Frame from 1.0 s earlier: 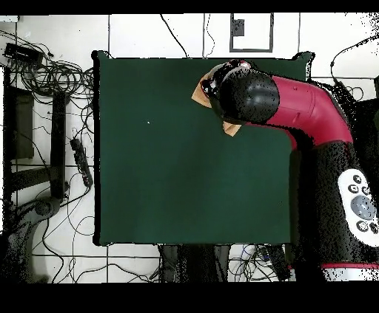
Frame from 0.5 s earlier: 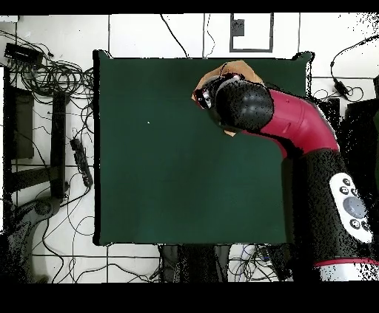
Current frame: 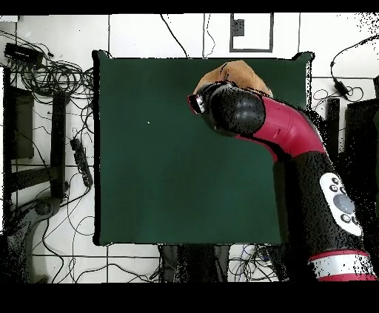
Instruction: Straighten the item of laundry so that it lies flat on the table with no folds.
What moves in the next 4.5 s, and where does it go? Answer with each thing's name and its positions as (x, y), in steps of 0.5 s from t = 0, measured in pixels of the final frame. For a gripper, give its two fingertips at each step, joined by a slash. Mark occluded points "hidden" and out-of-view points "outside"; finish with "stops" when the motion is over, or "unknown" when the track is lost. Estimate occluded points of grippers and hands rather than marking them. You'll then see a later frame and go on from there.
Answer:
gripper: (194, 96)/(207, 90) (184, 102)/(196, 97) (169, 100)/(181, 93) (139, 92)/(151, 83) (109, 69)/(121, 59) (101, 62)/(111, 51) (112, 62)/(122, 52) (128, 54)/(137, 43) (137, 36)/(145, 23) (120, 19)/(126, 3)

